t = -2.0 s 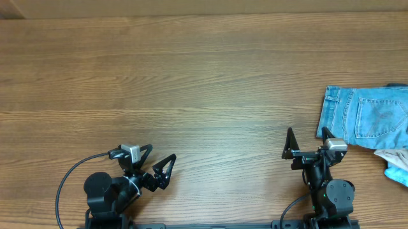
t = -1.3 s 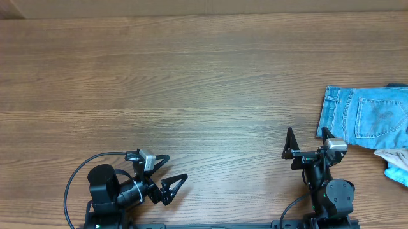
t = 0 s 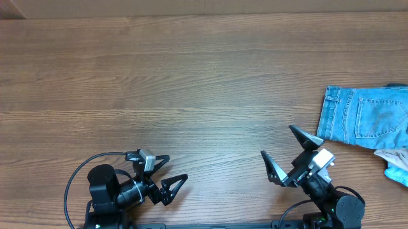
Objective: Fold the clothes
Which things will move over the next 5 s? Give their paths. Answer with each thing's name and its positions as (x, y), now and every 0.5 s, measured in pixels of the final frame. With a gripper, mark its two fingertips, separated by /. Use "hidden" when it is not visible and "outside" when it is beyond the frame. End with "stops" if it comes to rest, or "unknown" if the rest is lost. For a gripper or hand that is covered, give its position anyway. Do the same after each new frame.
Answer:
robot's left gripper: (169, 158)/(186, 176) (169, 158)/(186, 176) (153, 150)/(177, 162) (86, 156)/(119, 145) (84, 161)/(117, 150) stops
robot's right gripper: (263, 151)/(291, 126) (288, 95)/(323, 93) (287, 92)/(321, 91) (304, 91)/(342, 96) (300, 87)/(337, 93) (304, 93)/(338, 99) (304, 92)/(338, 96) (316, 98)/(348, 105) (310, 99)/(342, 105) (312, 104)/(342, 110) (313, 111)/(338, 115)

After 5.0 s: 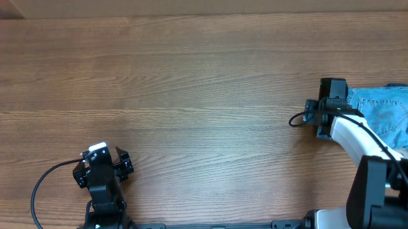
blue denim jeans: (371, 117) (373, 114) (376, 110) (368, 103) (279, 111) (231, 114) (220, 119) (212, 122) (212, 122) (212, 122) (226, 119)
robot's right gripper: (313, 111)/(338, 115) (322, 114)/(333, 116) (331, 110)/(331, 110) (323, 73)/(323, 73) (227, 82)/(227, 82) (169, 104)/(169, 104) (152, 99)/(158, 98) (278, 84)/(302, 94) (287, 120)/(299, 129) (271, 127)/(283, 134) (276, 125)/(277, 125)

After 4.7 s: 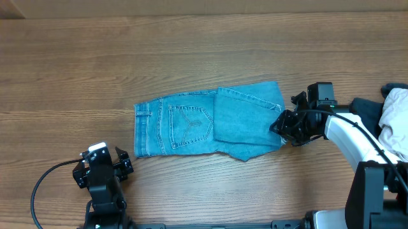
blue denim jeans: (212, 122) (239, 115) (256, 117) (260, 118) (260, 118) (260, 118) (260, 118) (260, 118) (260, 118) (244, 118) (209, 116)
robot's left gripper: (83, 161)/(116, 150) (83, 161)/(116, 150) (83, 161)/(116, 150) (83, 161)/(116, 150) (83, 161)/(116, 150) (130, 140)/(156, 139) (136, 132)/(160, 129) (129, 115)/(155, 108) (139, 127)/(158, 121) (138, 122)/(139, 122) (86, 123)/(86, 123)
robot's right gripper: (271, 129)/(278, 133) (333, 76)/(334, 76) outside (377, 69)/(390, 99) (360, 86)/(373, 117) stops

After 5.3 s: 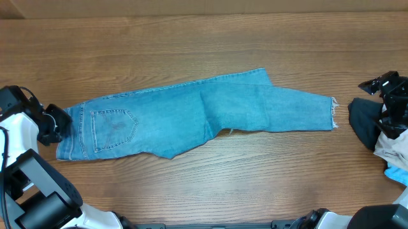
robot's left gripper: (64, 130)/(71, 121) (86, 110)/(98, 97) (144, 116)/(169, 106) (155, 124)/(179, 114) stops
robot's right gripper: (360, 86)/(373, 117) (336, 92)/(353, 120) (281, 114)/(300, 138) (247, 122)/(263, 145) (231, 118)/(248, 141) (228, 113)/(244, 135) (249, 105)/(262, 128) (298, 98)/(309, 122) (323, 90)/(338, 114) (322, 94)/(338, 118) (326, 103)/(333, 114)

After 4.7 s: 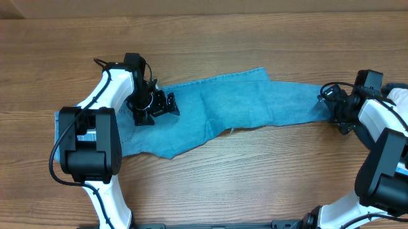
blue denim jeans: (184, 113) (184, 113) (179, 114) (171, 115) (163, 116) (157, 117) (161, 116) stops
robot's left gripper: (154, 123)/(179, 114) (154, 123)/(179, 114) (154, 123)/(179, 113) (154, 123)/(179, 114) (151, 123)/(175, 112) (150, 123)/(173, 112) (149, 124)/(173, 114) (174, 123)/(196, 117) stops
robot's right gripper: (321, 99)/(337, 122) (329, 109)/(329, 110) (320, 87)/(320, 87) (262, 97)/(262, 97) (219, 118)/(219, 118) (207, 103)/(208, 103) (238, 79)/(257, 88) (281, 83)/(295, 97) (270, 96)/(279, 111) (269, 98)/(277, 112) (267, 93)/(276, 107)

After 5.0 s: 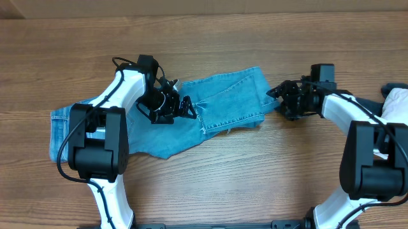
blue denim jeans: (163, 114) (178, 112) (191, 112) (199, 113) (201, 113) (201, 113) (201, 113) (199, 113) (196, 114) (196, 114) (202, 113)
robot's right gripper: (267, 93)/(276, 107) (273, 103)/(273, 103) (306, 90)/(306, 90) (295, 90)/(317, 106) (321, 102)/(327, 132) (328, 105)/(313, 131) (325, 105)/(311, 126) (332, 93)/(332, 96) (315, 75)/(315, 75) (269, 112)/(277, 112) (327, 94)/(337, 108)

